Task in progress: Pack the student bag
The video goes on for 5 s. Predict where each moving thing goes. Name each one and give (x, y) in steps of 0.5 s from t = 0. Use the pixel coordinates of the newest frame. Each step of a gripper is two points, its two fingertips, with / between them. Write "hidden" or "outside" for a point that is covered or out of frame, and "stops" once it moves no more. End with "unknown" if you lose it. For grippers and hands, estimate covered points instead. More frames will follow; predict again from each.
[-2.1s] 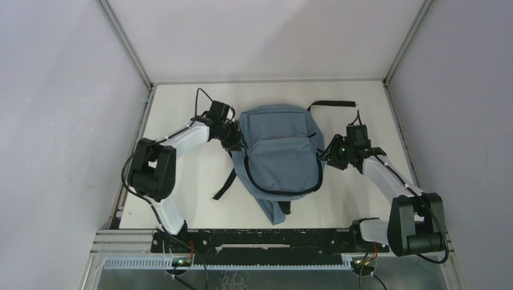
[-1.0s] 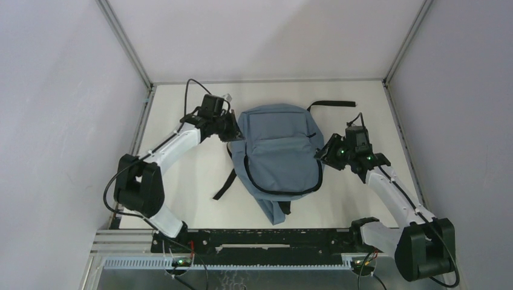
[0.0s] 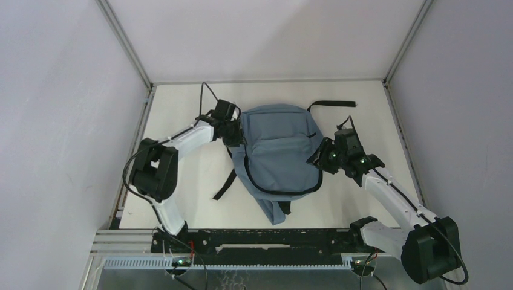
robot's left gripper: (240, 145)/(246, 143) (246, 145)/(246, 145) (245, 145)/(245, 145) (253, 154)/(253, 154) (254, 164)/(254, 164) (254, 165)/(254, 165) (251, 165)/(251, 165) (251, 166)/(251, 166) (246, 168)/(246, 168) (257, 168)/(257, 168) (258, 171)/(258, 171)
robot's right gripper: (308, 161)/(316, 165) (308, 161)/(315, 165) (302, 164)/(309, 167) (272, 167)/(278, 167) (267, 161)/(272, 165) (256, 167)/(260, 173) (252, 165)/(255, 171) (247, 164)/(250, 170) (252, 165)/(256, 169) (263, 173)/(269, 172) (252, 176)/(259, 172)

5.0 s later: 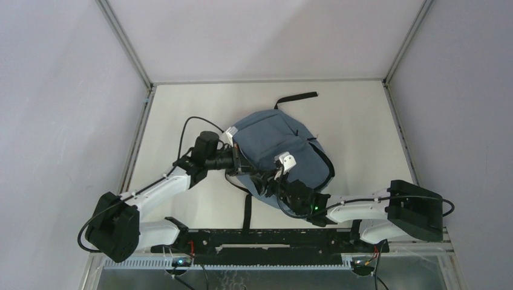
blue-grey backpack: (277, 161) (277, 161) (277, 161) (277, 161) (277, 161) (277, 161) (277, 161) (277, 161) (277, 161) (276, 158) (271, 149)
robot's left gripper: (258, 170)/(258, 170) (255, 167)/(255, 167) (253, 163)/(253, 163) (253, 164)/(253, 164) (252, 163)/(252, 163) (247, 163)/(254, 158) (233, 172)/(244, 164) (236, 177)/(248, 167) (244, 170)/(244, 170) (238, 164)/(238, 164) (236, 141)/(236, 141)
robot's right gripper: (251, 176)/(259, 171) (248, 172)/(255, 168) (246, 175)/(253, 171) (245, 175)/(253, 171) (247, 166)/(250, 165) (249, 166)/(249, 166) (249, 167)/(249, 167) (248, 168)/(248, 168) (250, 171)/(250, 171) (278, 181)/(278, 181) (306, 178)/(306, 178)

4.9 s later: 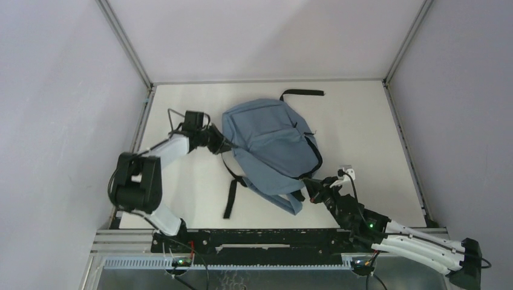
blue-grey backpack: (270, 150) (276, 146) (279, 145) (279, 145) (269, 147) (261, 147) (262, 147) (261, 148) stops
robot's left gripper: (234, 146)/(234, 146) (234, 124)/(245, 120) (255, 171)/(270, 165) (267, 166)/(267, 166) (231, 161)/(231, 161) (219, 158)/(220, 158) (238, 148)/(257, 159) (267, 152)/(280, 172) (275, 157)/(285, 174) (279, 172)/(279, 172) (270, 185)/(270, 185)
robot's right gripper: (306, 179)/(306, 179) (299, 176)/(299, 176) (301, 173)/(301, 173) (300, 174)/(300, 174) (309, 167)/(309, 167) (301, 154)/(301, 154) (300, 157)/(300, 157) (301, 159)/(301, 159) (301, 159)/(301, 159) (303, 158)/(303, 158) (302, 149)/(302, 149)

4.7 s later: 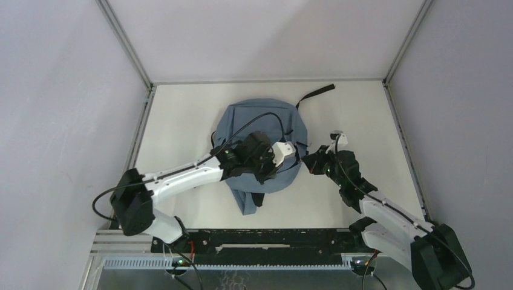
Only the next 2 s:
robot's left gripper: (275, 176)/(275, 176) (267, 191)/(267, 191) (265, 189)/(267, 192) (255, 133)/(270, 141) (175, 133)/(200, 126)
robot's right gripper: (304, 156)/(304, 156) (301, 144)/(301, 144) (302, 135)/(302, 135) (333, 105)/(354, 111) (358, 139)/(376, 154)

